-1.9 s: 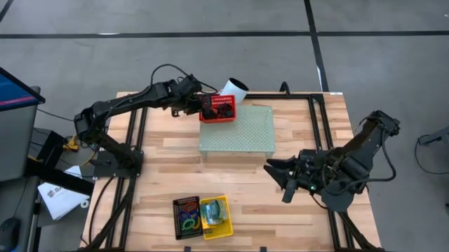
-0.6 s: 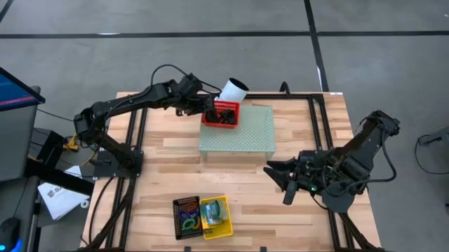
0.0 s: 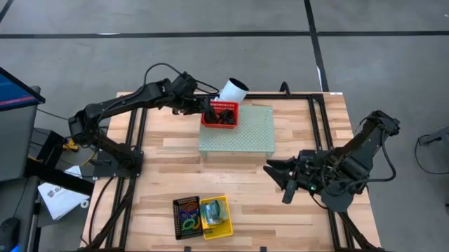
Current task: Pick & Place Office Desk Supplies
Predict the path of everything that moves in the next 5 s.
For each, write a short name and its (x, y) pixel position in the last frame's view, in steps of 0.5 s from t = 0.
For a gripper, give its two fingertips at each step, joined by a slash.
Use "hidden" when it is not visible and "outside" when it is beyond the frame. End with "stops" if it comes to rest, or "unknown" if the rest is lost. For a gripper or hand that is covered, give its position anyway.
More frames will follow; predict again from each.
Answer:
black basket with colored rings: (187, 218) (187, 218) (187, 218) (187, 218) (187, 218) (187, 218) (188, 218) (188, 215) (190, 197) (193, 189) (187, 191)
yellow basket with small boxes: (216, 217) (216, 217) (216, 217) (216, 217) (216, 217) (216, 217) (217, 217) (218, 216) (228, 213) stops
green ring: (188, 224) (188, 224) (188, 224) (188, 224) (188, 224) (188, 224) (188, 224) (189, 222) (194, 206) hidden (209, 201)
robot's left gripper: (202, 111)/(208, 110) (204, 129)/(209, 130) (175, 164)/(177, 169) (164, 182)/(166, 190) (178, 192)/(179, 198) (183, 192)/(184, 199) (187, 198)/(187, 204) (184, 199)/(184, 199) (183, 182)/(183, 182) (184, 174)/(184, 174) (179, 182)/(179, 182)

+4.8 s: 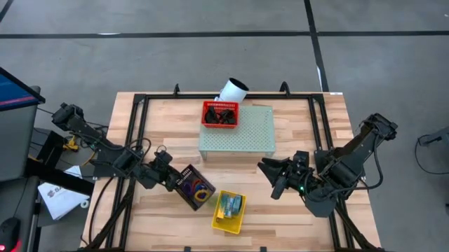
black basket with colored rings: (194, 188) (175, 199) (168, 202) stops
green ring: (208, 201) (210, 201) (211, 202) (211, 202) (211, 202) (211, 202) (211, 202) (202, 194) (181, 194) (170, 197) (169, 196)
robot's left gripper: (183, 175)/(183, 175) (169, 186)/(169, 186) (165, 179)/(166, 186) (187, 178)/(186, 187) (204, 195)/(201, 205) (206, 194)/(204, 203) (205, 198)/(204, 203) (202, 194)/(202, 194) (169, 194)/(169, 194) (164, 193)/(164, 197) (171, 187)/(170, 196)

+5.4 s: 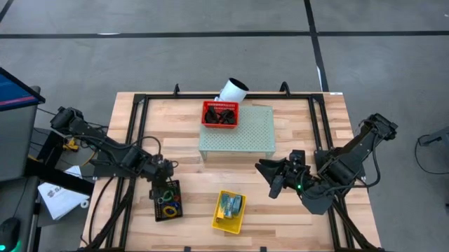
black basket with colored rings: (168, 201) (168, 201) (168, 201) (174, 199) (185, 191) (189, 173) (188, 151) (189, 135) (200, 140) (209, 141) (215, 140)
green ring: (168, 196) (168, 196) (168, 196) (172, 194) (183, 188) (186, 172) (183, 152) (182, 137) (191, 142) (200, 144) (206, 143)
robot's left gripper: (167, 179)/(167, 186) (167, 178)/(167, 185) (167, 181)/(167, 185) (170, 184)/(170, 184) (178, 182)/(178, 183) (187, 168)/(187, 168) (176, 144)/(176, 144) (176, 135)/(176, 135) (182, 140)/(182, 140) (195, 142)/(195, 142) (199, 141)/(199, 141)
robot's right gripper: (255, 164)/(259, 161) (255, 164)/(259, 161) (255, 164)/(259, 161) (255, 165)/(259, 161) (256, 166)/(260, 162) (259, 166)/(263, 162) (259, 166)/(263, 162) (259, 166)/(264, 162) (259, 168)/(263, 164) (261, 172)/(265, 167) (263, 172)/(267, 166)

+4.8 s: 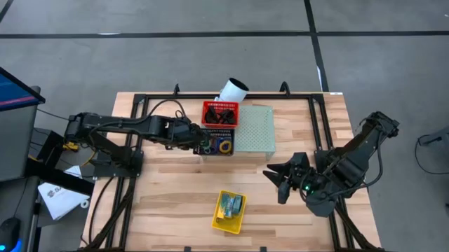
robot's left gripper: (198, 143)/(198, 143) (200, 140)/(200, 140) (202, 141)/(203, 141) (199, 136)/(205, 135) (199, 135)/(205, 134) (194, 124)/(199, 123) (197, 147)/(197, 147) (220, 186)/(220, 186) (227, 169)/(227, 169) (228, 159)/(228, 159) (229, 155)/(229, 155)

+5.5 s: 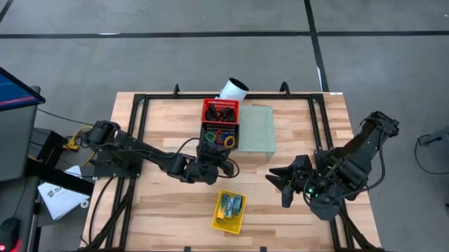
yellow basket with small boxes: (229, 212) (229, 212) (229, 212) (229, 212) (229, 212) (229, 212) (229, 211) (236, 203) (255, 201) (274, 153) (276, 123)
robot's left gripper: (230, 149)/(230, 149) (230, 161)/(230, 161) (208, 173)/(208, 174) (186, 174)/(185, 183) (185, 178)/(183, 188) (184, 180)/(182, 190) (184, 180)/(182, 190) (184, 177)/(183, 187) (184, 176)/(183, 186) (184, 170)/(184, 180) (184, 166)/(184, 175)
robot's right gripper: (266, 176)/(269, 171) (266, 176)/(269, 171) (252, 193)/(257, 191) (244, 227)/(252, 228) (237, 225)/(244, 226) (236, 226)/(243, 227) (238, 225)/(241, 225) (248, 215)/(248, 215) (266, 211)/(266, 211) (286, 166)/(286, 166) (285, 136)/(285, 136)

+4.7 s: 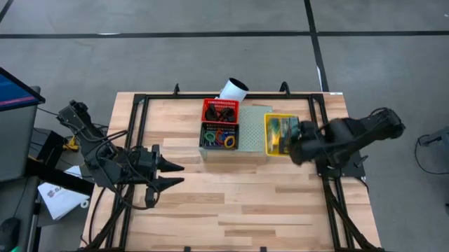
yellow basket with small boxes: (282, 134) (272, 115) (264, 115) (258, 116) (259, 119) (256, 123) stops
robot's left gripper: (184, 169)/(184, 178) (184, 166)/(184, 175) (184, 166)/(184, 175) (184, 166)/(184, 175) (184, 166)/(184, 175) (184, 166)/(184, 175) (184, 166)/(184, 175) (184, 166)/(184, 175) (184, 169)/(184, 179) (174, 171)/(172, 180) (181, 136)/(180, 144)
robot's right gripper: (290, 150)/(290, 150) (282, 130)/(282, 130) (274, 126)/(274, 126) (268, 130)/(268, 130) (268, 132)/(268, 132) (265, 136)/(265, 136) (264, 136)/(265, 136) (263, 133)/(266, 134) (273, 126)/(275, 127) (280, 154)/(282, 153) (273, 166)/(275, 166)

